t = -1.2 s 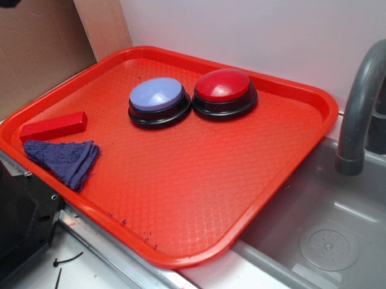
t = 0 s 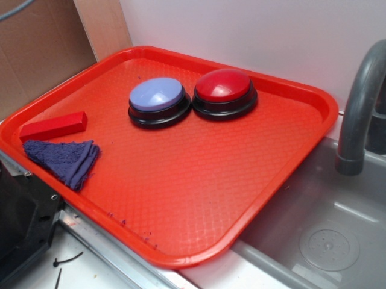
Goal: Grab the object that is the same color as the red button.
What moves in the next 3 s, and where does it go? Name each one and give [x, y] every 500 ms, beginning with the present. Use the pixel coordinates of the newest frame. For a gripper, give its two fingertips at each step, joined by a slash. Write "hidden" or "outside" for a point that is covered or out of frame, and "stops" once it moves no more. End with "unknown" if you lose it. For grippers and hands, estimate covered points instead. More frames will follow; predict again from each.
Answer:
red rectangular block: [54, 127] [54, 127] [54, 127] [54, 127] [54, 127] [46, 118] [42, 87]
robot's right gripper: outside [22, 55]/[10, 84] [51, 84]/[45, 111] [70, 107]/[63, 134] [71, 120]/[67, 139] [64, 124]/[62, 142] [57, 82]/[62, 93]

